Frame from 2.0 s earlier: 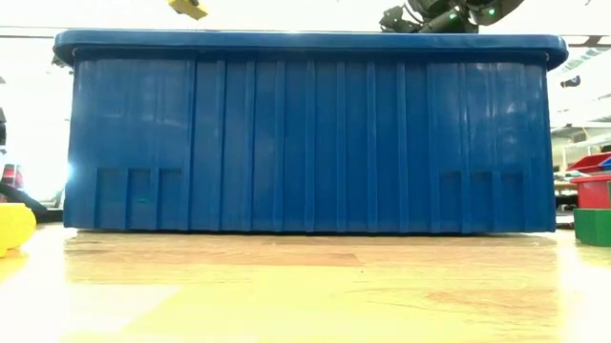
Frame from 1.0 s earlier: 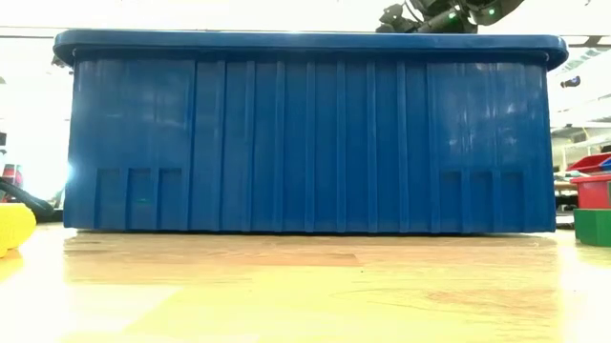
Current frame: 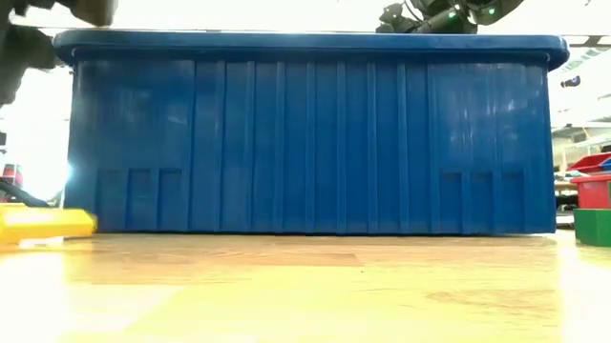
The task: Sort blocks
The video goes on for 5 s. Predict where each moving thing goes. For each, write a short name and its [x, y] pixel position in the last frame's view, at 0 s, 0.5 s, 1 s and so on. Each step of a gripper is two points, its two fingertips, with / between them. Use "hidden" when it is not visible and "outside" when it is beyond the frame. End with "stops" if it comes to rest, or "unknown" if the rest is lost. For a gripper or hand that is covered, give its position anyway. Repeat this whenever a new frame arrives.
long flat yellow block: [46, 224] [32, 232] stops
left gripper: [0, 103]/[10, 101] outside [231, 8]/[218, 26] [226, 30]/[214, 36] [227, 32]/[216, 37] [228, 34]/[217, 38] [229, 34]/[219, 37] [229, 30]/[218, 33] [220, 25]/[208, 27] [207, 26]/[200, 28] [199, 26]/[196, 28]
right gripper: [368, 81]/[363, 81] [368, 81]/[362, 81] [365, 87]/[357, 87] [356, 115]/[347, 115] [370, 140]/[361, 140] [385, 165]/[375, 165] [396, 186]/[387, 186] [380, 168]/[371, 168] [315, 95]/[310, 95] outside outside

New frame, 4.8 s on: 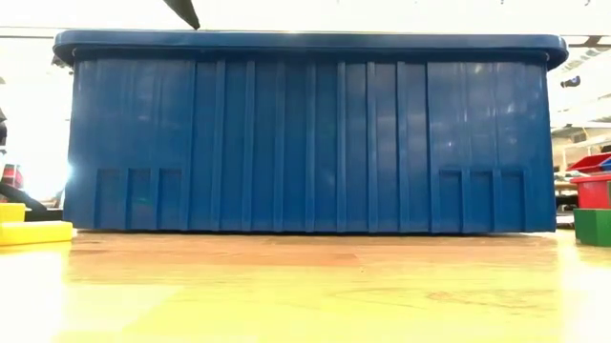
yellow cube: hidden [170, 138] [106, 221] [88, 237] [82, 239] stops
left gripper: [199, 27]/[196, 29] [200, 26]/[197, 28] [200, 26]/[197, 28] [200, 26]/[197, 28] [211, 17]/[206, 20] [230, 5]/[223, 8] [238, 10]/[229, 13] [243, 21]/[234, 22] [241, 23]/[232, 24] [237, 22]/[229, 23] [227, 20]/[220, 21]
right gripper: outside [158, 144]/[172, 144] [115, 132]/[148, 150] outside outside [324, 95]/[337, 98] [352, 154]/[363, 154] [368, 187]/[379, 187] [368, 191]/[377, 191] [356, 163]/[365, 163] [320, 81]/[329, 81]

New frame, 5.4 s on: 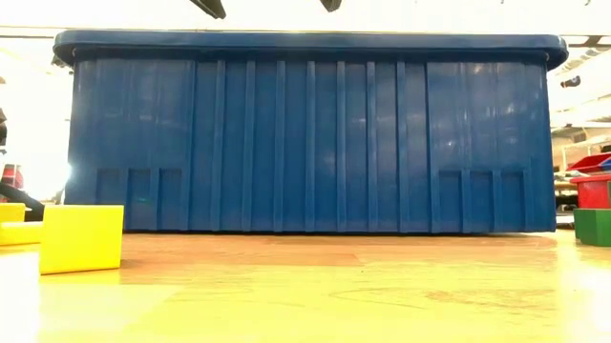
yellow wedge block: hidden [261, 86] [220, 173] [144, 235] stops
left gripper: [224, 16]/[217, 18] [223, 17]/[216, 19] [223, 18]/[216, 20] [223, 20]/[215, 22] [220, 22]/[213, 24] [224, 22]/[216, 24] [228, 27]/[221, 28] [230, 35]/[221, 35] stops
right gripper: outside [245, 84]/[260, 84] [198, 175]/[212, 171] [198, 101]/[202, 76] outside [321, 71]/[335, 71] [330, 119]/[345, 119] [358, 163]/[372, 163] [378, 186]/[392, 186] [385, 186]/[395, 186] [356, 121]/[366, 121]

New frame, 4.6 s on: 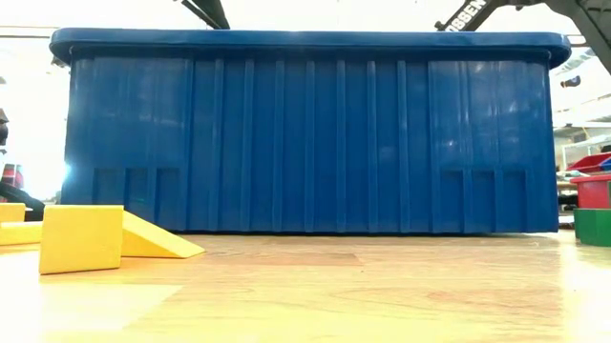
yellow cylinder: hidden hidden hidden hidden [222, 189] [196, 230] [191, 230] [197, 230] stops
left gripper: [232, 36]/[222, 36] [232, 35]/[222, 35] [232, 35]/[222, 35] [232, 34]/[222, 34] [232, 32]/[222, 33] [231, 29]/[222, 30] [237, 22]/[228, 25] [244, 19]/[235, 22] [261, 66]/[244, 68] [274, 114]/[253, 114] [265, 148]/[246, 148]
right gripper: [387, 186]/[396, 186] [348, 105]/[358, 105] [295, 135]/[307, 132] [241, 164]/[256, 158] [209, 182]/[225, 174] outside outside [329, 67]/[342, 71] [342, 114]/[355, 114] [353, 121]/[366, 121] [353, 105]/[366, 105]

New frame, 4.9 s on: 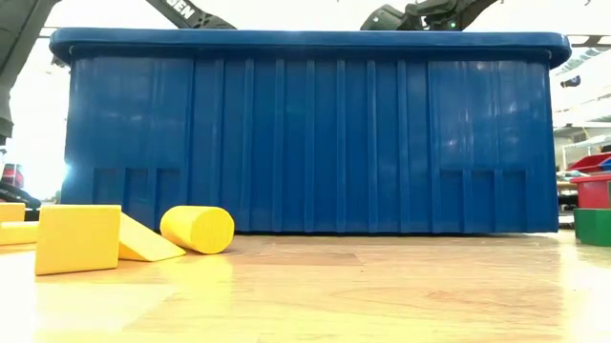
small yellow block: hidden hidden hidden [241, 3] hidden hidden [2, 100] [10, 105] hidden hidden hidden
left gripper: [267, 143]/[248, 143] [255, 171]/[239, 171] [250, 176]/[239, 176] [241, 29]/[231, 33] outside outside [0, 95]/[0, 93] [6, 100]/[16, 97] outside outside outside

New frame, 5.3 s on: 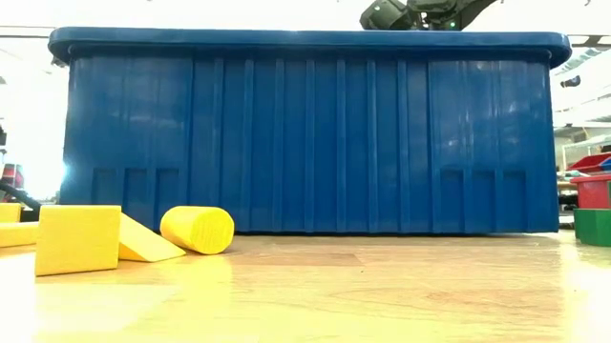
blue plastic bin: [309, 132] [309, 132] [309, 132] [309, 132] [310, 130] [313, 117] [317, 104] [319, 86] [319, 71] [319, 71] [318, 63]
left gripper: outside [136, 40]/[156, 36] [149, 52]/[158, 52] [159, 52]/[167, 52] [156, 50]/[165, 49] [161, 38]/[168, 33] [166, 26]/[171, 18] outside outside outside outside
right gripper: [355, 100]/[368, 100] [387, 71]/[396, 71] [437, 55]/[443, 55] [459, 52]/[453, 52] [481, 49]/[472, 49] [489, 32]/[480, 29] [497, 15]/[488, 10] outside outside outside outside

